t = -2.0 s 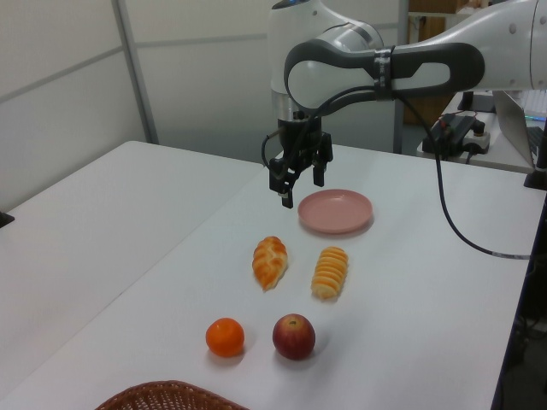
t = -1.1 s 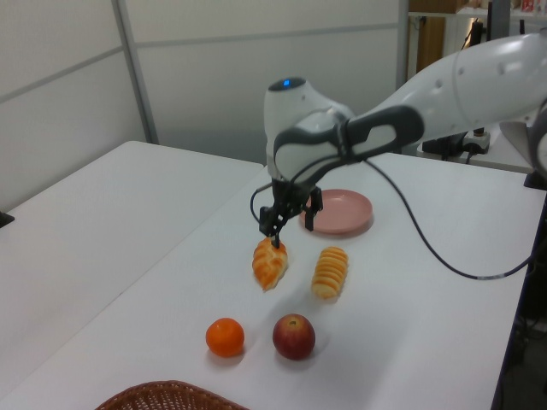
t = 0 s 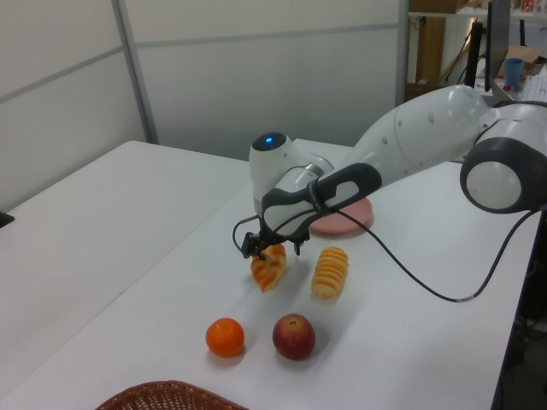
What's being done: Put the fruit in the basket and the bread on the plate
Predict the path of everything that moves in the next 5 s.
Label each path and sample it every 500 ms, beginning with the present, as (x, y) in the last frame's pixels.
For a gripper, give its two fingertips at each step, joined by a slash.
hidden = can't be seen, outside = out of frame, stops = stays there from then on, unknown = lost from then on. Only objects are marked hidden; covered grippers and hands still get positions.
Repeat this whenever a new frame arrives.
pointed braided bread: (268, 265) (268, 265) (283, 226) (304, 189) (310, 212) (304, 215) (304, 215) (304, 215) hidden hidden hidden
gripper: (297, 252)/(264, 263) (284, 260)/(266, 265) (288, 224)/(281, 224) (320, 186)/(314, 185) (323, 208)/(312, 207) (333, 200)/(303, 199) (304, 214)/(270, 225) (276, 272)/(247, 296) (289, 294)/(263, 326) (304, 312)/(281, 344) (307, 321)/(285, 354)

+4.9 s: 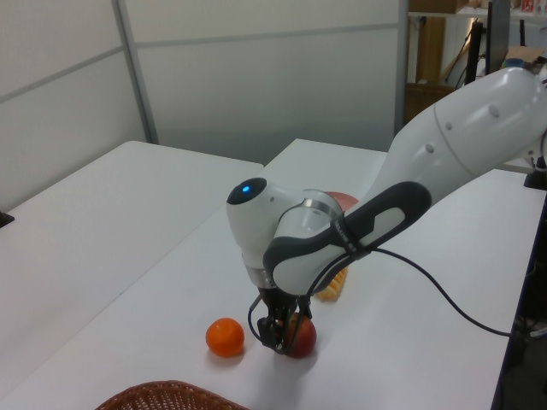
red apple: (296, 335) (289, 318) (269, 302) (240, 365) hidden hidden hidden hidden hidden hidden hidden
gripper: (306, 318)/(284, 351) (303, 322)/(282, 352) (277, 281)/(251, 310) (250, 364)/(219, 405) outside (223, 403)/outside (254, 260)/(210, 276) (300, 248)/(260, 256) (337, 251)/(299, 255) (346, 271)/(308, 275) (344, 274)/(319, 276)

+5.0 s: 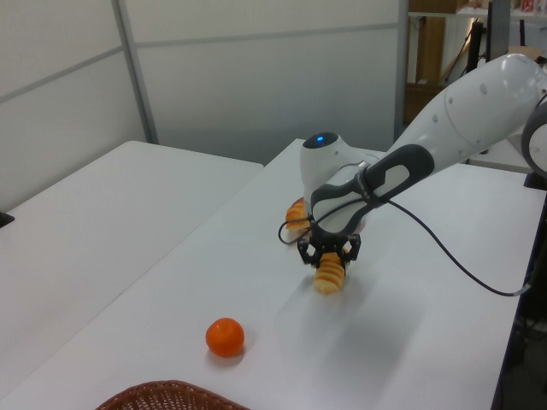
long ridged bread: (331, 269) (331, 208) (339, 202) (336, 209) (335, 212) (335, 212) hidden hidden hidden hidden hidden
orange: (225, 337) (225, 337) (225, 337) (225, 337) (225, 337) (225, 337) (225, 337) (225, 337) (224, 337) (205, 331) (172, 360)
gripper: (343, 272)/(320, 274) (337, 212)/(327, 211) (347, 210)/(338, 209) (346, 207)/(318, 203) (340, 207)/(306, 205) (284, 242)/(245, 249) (252, 307)/(211, 322) (241, 322)/(200, 338) (244, 331)/(206, 348) (225, 316)/(190, 329) (187, 353)/(146, 371)

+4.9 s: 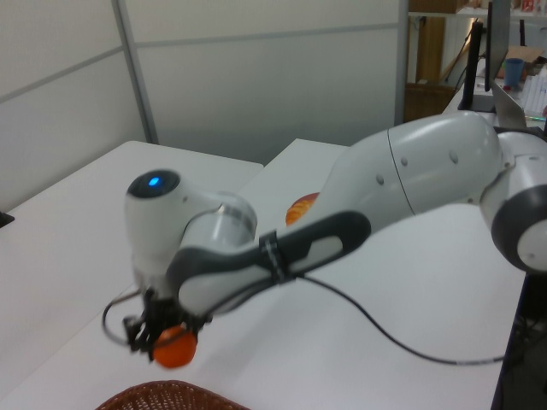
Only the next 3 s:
orange: (174, 347) (163, 407) hidden hidden hidden hidden hidden
gripper: (193, 338)/(153, 353) (178, 377)/(129, 401) (188, 369)/(138, 399) (263, 245)/(226, 272) (307, 186)/(278, 208) (314, 179)/(286, 200) (321, 161)/(292, 181)

